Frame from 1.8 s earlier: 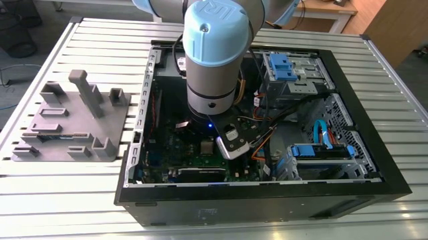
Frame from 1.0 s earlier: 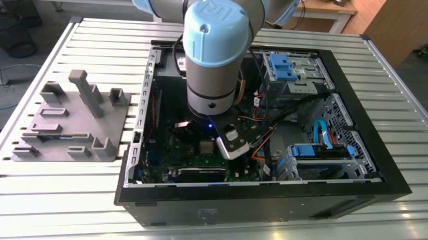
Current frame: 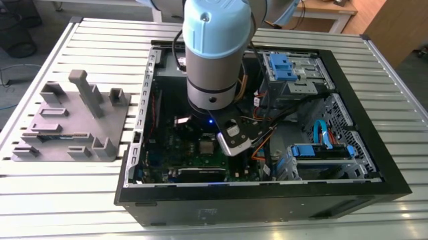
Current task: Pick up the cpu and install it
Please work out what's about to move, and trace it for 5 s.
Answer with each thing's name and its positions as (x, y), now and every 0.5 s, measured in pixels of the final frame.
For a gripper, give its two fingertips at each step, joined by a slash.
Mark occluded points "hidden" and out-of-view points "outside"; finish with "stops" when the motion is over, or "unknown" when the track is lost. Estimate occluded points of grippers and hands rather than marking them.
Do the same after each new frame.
gripper: (222, 155)/(203, 156) (222, 155)/(203, 156) (218, 155)/(208, 156) (214, 155)/(212, 155) (213, 155)/(213, 155) (213, 157)/(213, 157) stops

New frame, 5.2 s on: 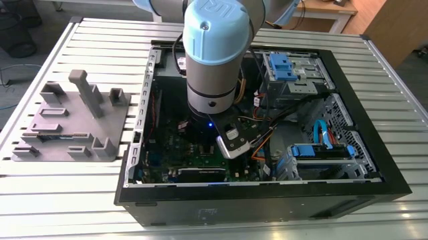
gripper: (213, 158)/(213, 158) (213, 156)/(213, 156) (213, 153)/(213, 153) (213, 151)/(213, 151) (214, 144)/(213, 144) (214, 144)/(214, 144) (216, 143)/(216, 143) (217, 141)/(217, 141) (220, 139)/(220, 139) (223, 138)/(223, 138) (225, 138)/(224, 138)

